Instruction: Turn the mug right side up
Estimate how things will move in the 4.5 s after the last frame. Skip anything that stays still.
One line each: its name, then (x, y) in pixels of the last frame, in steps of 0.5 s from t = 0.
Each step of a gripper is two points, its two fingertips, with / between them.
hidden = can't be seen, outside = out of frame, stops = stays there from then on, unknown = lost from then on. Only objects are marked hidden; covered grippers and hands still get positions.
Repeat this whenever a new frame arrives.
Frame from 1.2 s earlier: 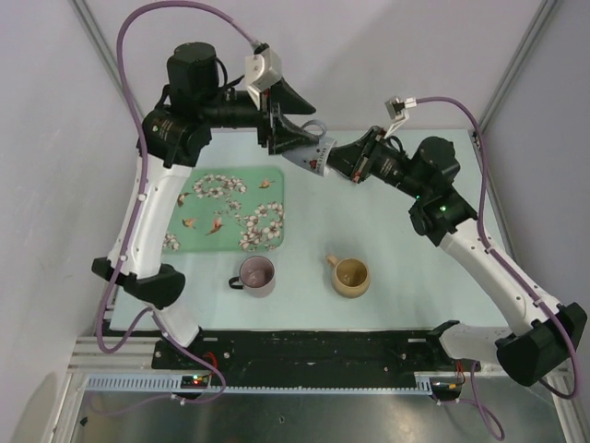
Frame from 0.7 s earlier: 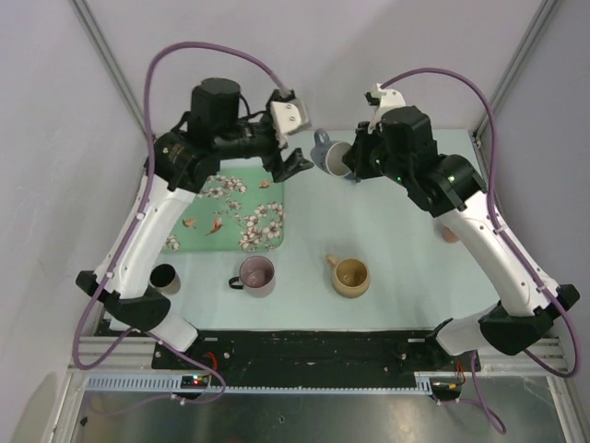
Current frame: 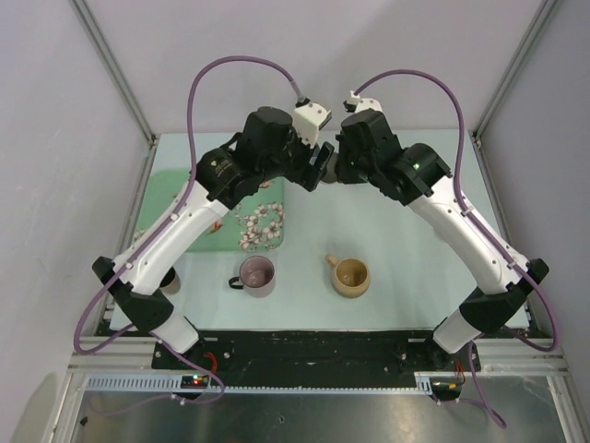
light grey-blue mug: (329, 167) (307, 165) (275, 156) (239, 146) (206, 140) (204, 144) stops
robot's left gripper: (300, 152)/(325, 170) (303, 159)/(303, 159) (267, 157)/(267, 157) (217, 131)/(218, 131) (198, 141)/(198, 141) (196, 150)/(196, 150) (186, 143)/(200, 140) (170, 130)/(198, 126) (162, 173)/(196, 179) (170, 229)/(203, 232)
robot's right gripper: (339, 168)/(340, 168) (322, 171)/(323, 171) (293, 157)/(313, 159) (308, 165)/(332, 168) (317, 182)/(343, 184) (318, 182)/(343, 184) (317, 183)/(343, 184) (333, 187)/(360, 189) (402, 205)/(431, 209) (415, 233)/(443, 240)

